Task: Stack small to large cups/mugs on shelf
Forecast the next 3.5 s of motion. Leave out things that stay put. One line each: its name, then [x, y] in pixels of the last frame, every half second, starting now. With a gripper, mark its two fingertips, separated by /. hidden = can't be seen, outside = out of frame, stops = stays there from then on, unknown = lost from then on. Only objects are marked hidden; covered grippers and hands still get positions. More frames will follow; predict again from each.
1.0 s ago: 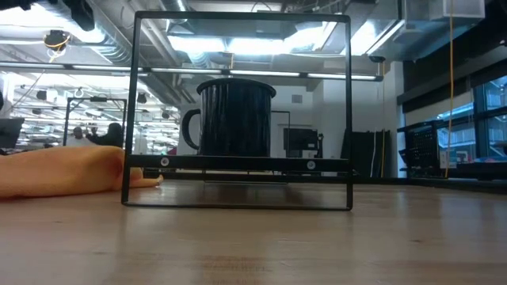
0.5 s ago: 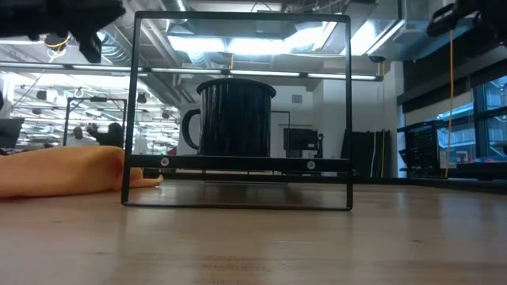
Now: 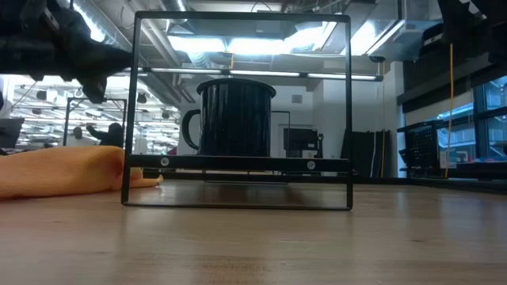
robot's left gripper: [133, 59]/[131, 55] [134, 68]/[132, 66] stops
robot's right gripper: outside outside/[438, 6] stops

